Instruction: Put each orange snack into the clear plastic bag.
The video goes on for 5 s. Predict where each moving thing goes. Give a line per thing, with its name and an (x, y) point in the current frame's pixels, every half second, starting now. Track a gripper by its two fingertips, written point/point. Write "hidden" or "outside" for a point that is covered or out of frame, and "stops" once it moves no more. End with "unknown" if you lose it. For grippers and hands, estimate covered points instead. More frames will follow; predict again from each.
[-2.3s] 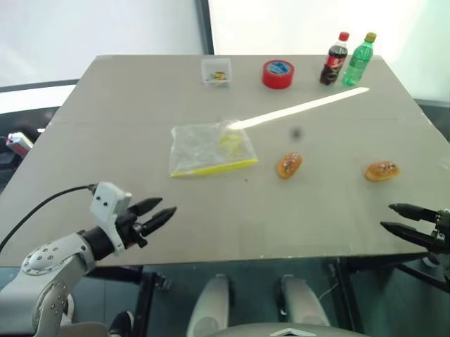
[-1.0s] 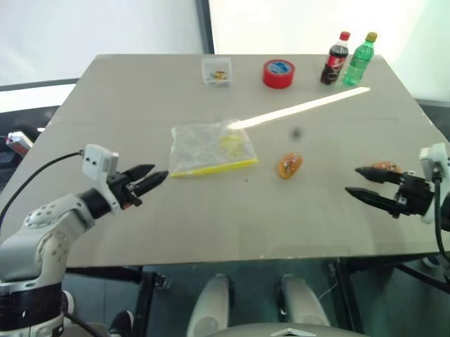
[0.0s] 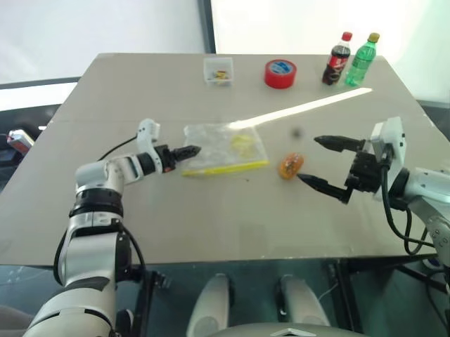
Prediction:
clear plastic bag with yellow zipper: (225, 149) (231, 152) (229, 156) (226, 154) (228, 144) (230, 133) (229, 129) stops
left gripper: (200, 147)/(201, 149) (199, 154)/(201, 156) (198, 160)/(199, 162) (201, 158)/(204, 163) (208, 146)/(214, 157) (215, 133)/(225, 151) (212, 135)/(224, 155) (209, 144)/(217, 157) (212, 146)/(214, 149) (212, 145)/(214, 147) (209, 143)/(210, 145)
right gripper: (314, 139)/(297, 175) (292, 144)/(280, 179) (273, 143)/(264, 175) (260, 140)/(255, 162) (258, 136)/(255, 150) (257, 131)/(255, 138) (253, 130)/(253, 133) (251, 130)/(250, 133) (253, 128)/(251, 136) (270, 134)/(269, 149) (290, 146)/(295, 164)

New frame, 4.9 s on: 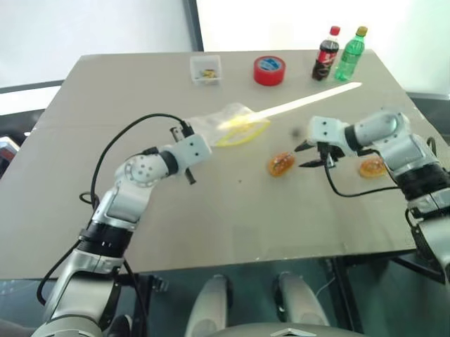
clear plastic bag with yellow zipper: (227, 127) (223, 127) (218, 126) (221, 128) (234, 125) (248, 123) (255, 125) (262, 125) (261, 125) (269, 128) (273, 129)
orange bread snack: (282, 164) (282, 164) (282, 164) (283, 164) (281, 143) (277, 123) (271, 127) (270, 129) (263, 127) stops
left gripper: (209, 143)/(210, 145) (206, 144)/(207, 146) (202, 144)/(203, 146) (204, 144)/(205, 147) (216, 141)/(218, 143) (229, 137)/(231, 139) (236, 138)/(237, 140) (244, 142)/(245, 144) (250, 145)/(252, 147) (248, 141)/(250, 143) (247, 140)/(249, 143)
right gripper: (294, 150)/(299, 166) (283, 149)/(293, 170) (274, 152)/(290, 178) (276, 160)/(284, 171) (278, 141)/(281, 148) (277, 121)/(275, 128) (271, 123)/(268, 130) (268, 126)/(266, 133) (266, 118)/(263, 135) (284, 114)/(279, 144) (343, 131)/(334, 163)

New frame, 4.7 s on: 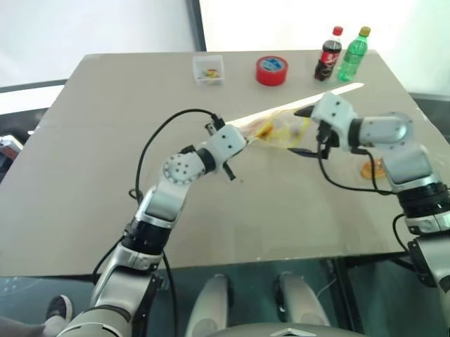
orange bread snack: (378, 168) (378, 168) (375, 165) (371, 165) (359, 150) (310, 136) (284, 129) (274, 131) (276, 135) stops
left gripper: (247, 139)/(248, 141) (248, 141)/(249, 143) (249, 142)/(250, 144) (247, 145)/(248, 147) (246, 145)/(247, 147) (251, 144)/(252, 146) (256, 146)/(258, 148) (261, 145)/(262, 148) (259, 142)/(261, 144) (258, 142)/(260, 144) (255, 145)/(257, 147)
right gripper: (293, 114)/(288, 149) (376, 143)/(365, 172) (384, 147)/(372, 173) (377, 158)/(369, 174) (363, 149)/(357, 158) (317, 135)/(313, 143) (289, 126)/(286, 134) (277, 120)/(274, 137) (302, 119)/(300, 150) (307, 114)/(304, 144) (306, 124)/(305, 133)

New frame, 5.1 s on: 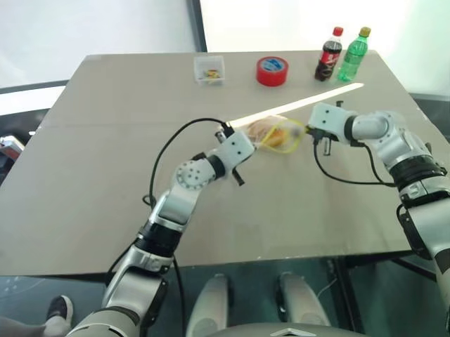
clear plastic bag with yellow zipper: (271, 133) (276, 134) (281, 135) (284, 136) (288, 137) stops
orange bread snack: (261, 131) (269, 136) (277, 142) (280, 143) stops
orange bread snack: (274, 137) (278, 141) (282, 145) (284, 148) stops
left gripper: (255, 145)/(256, 147) (257, 133)/(259, 135) (260, 120)/(261, 122) (262, 117)/(264, 119) (264, 119)/(266, 121) stops
right gripper: (306, 127)/(305, 131) (298, 116)/(298, 129) (291, 105)/(291, 128) (279, 105)/(280, 126) (270, 113)/(270, 121) (269, 113)/(268, 125) (271, 114)/(271, 126) (272, 118)/(272, 124) (274, 117)/(274, 132) (273, 114)/(273, 129) (271, 118)/(271, 122)

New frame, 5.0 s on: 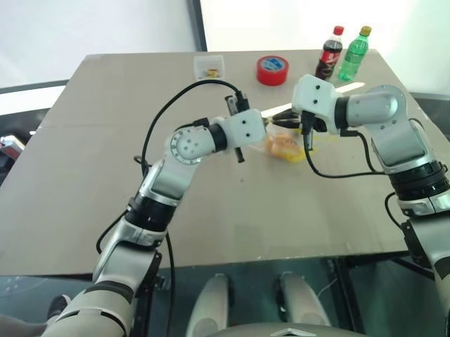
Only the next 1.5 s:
clear plastic bag with yellow zipper: (290, 138) (287, 138) (285, 132) (271, 128)
orange bread snack: (282, 145) (281, 143) (281, 138) (266, 121)
orange bread snack: (285, 150) (284, 147) (282, 142) (271, 128)
left gripper: (267, 120)/(269, 122) (256, 124)/(257, 126) (255, 120)/(256, 122) (241, 131)/(247, 143)
right gripper: (271, 118)/(271, 122) (295, 120)/(295, 124) (318, 112)/(317, 115) (331, 131)/(328, 150)

